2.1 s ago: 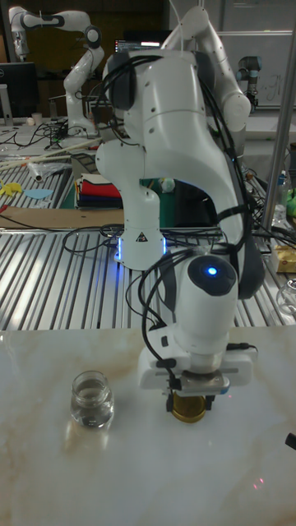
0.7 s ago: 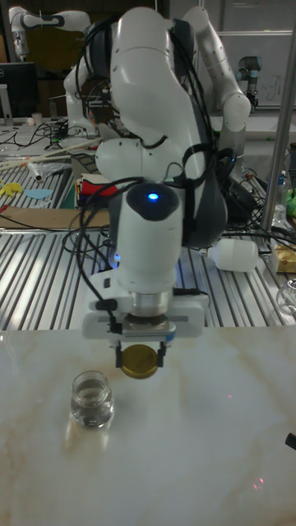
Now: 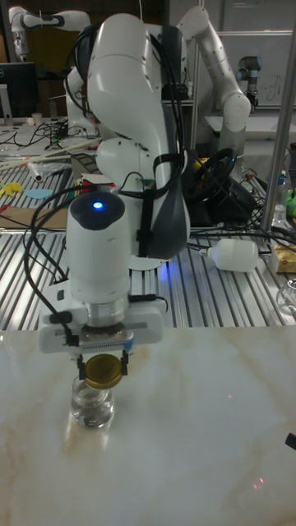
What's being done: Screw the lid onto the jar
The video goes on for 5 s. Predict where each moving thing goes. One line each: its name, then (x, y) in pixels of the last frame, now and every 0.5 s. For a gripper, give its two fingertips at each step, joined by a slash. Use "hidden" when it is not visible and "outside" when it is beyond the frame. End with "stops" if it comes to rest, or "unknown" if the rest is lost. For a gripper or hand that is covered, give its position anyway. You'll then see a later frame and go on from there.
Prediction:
gold metal lid: (103, 372) (93, 373) (82, 375) (75, 377) (78, 379) (82, 382) (85, 384) (86, 384) (88, 384) stops
robot gripper: (82, 378)/(124, 373) (72, 380)/(114, 375) (62, 381)/(104, 377) (54, 383)/(96, 379) (57, 386)/(100, 382) (61, 388)/(103, 384) (64, 391)/(106, 386) (66, 391)/(107, 386) (67, 391)/(109, 387) stops

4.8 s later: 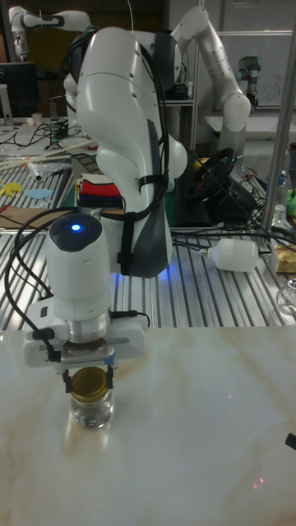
robot gripper: (68, 392)/(110, 387) (68, 390)/(110, 386) (68, 391)/(109, 387) (68, 391)/(109, 388) (68, 393)/(109, 389) (68, 394)/(109, 391) (68, 393)/(109, 392) (68, 392)/(109, 393) (68, 391)/(108, 394) (68, 389)/(108, 396) (69, 387)/(107, 398)

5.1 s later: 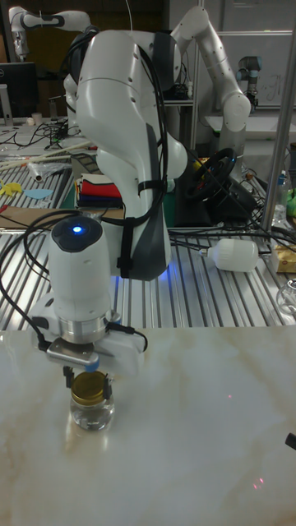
robot gripper: (69, 386)/(107, 398) (70, 385)/(106, 400) (70, 385)/(105, 400) (70, 385)/(106, 400) (68, 385)/(107, 400) (67, 385)/(109, 401) (66, 385)/(111, 400) (65, 385)/(113, 398) (63, 390)/(112, 398) (59, 398)/(110, 398) (61, 399)/(112, 397)

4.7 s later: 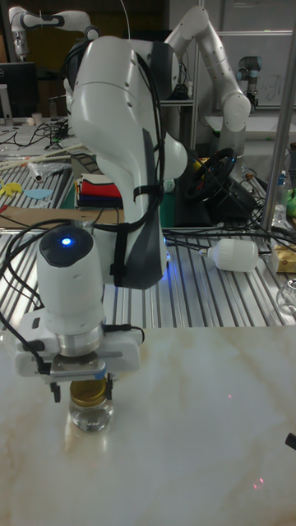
robot gripper: (57, 401)/(109, 398) (63, 398)/(114, 397) (66, 397)/(117, 395) (63, 397)/(114, 395) (63, 396)/(114, 394) (64, 396)/(114, 394) (65, 396)/(115, 394) (68, 396)/(112, 394) (69, 394)/(110, 395) (69, 393)/(109, 398) (69, 391)/(108, 400)

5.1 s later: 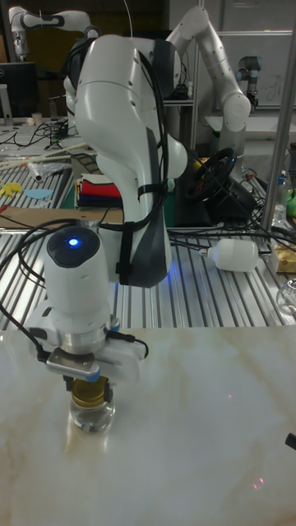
robot gripper: (69, 390)/(108, 401) (70, 389)/(107, 402) (71, 388)/(106, 404) (71, 388)/(106, 404) (71, 388)/(106, 404) (69, 387)/(108, 405) (67, 388)/(112, 404) (67, 392)/(116, 401) (66, 397)/(117, 399) (61, 404)/(114, 400) (57, 409)/(111, 400)

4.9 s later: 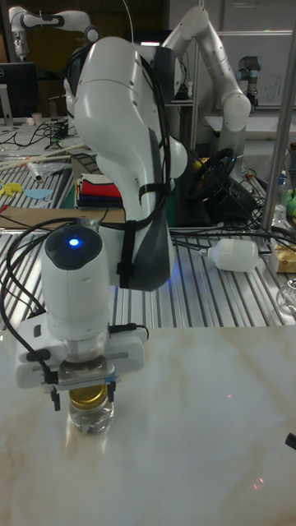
robot gripper: (57, 410)/(111, 401) (58, 406)/(111, 398) (59, 403)/(112, 394) (59, 398)/(112, 391) (56, 390)/(109, 383) (55, 386)/(108, 381) (55, 387)/(107, 382) (53, 389)/(106, 385) (53, 391)/(105, 386) (54, 391)/(106, 387) (56, 391)/(108, 386)

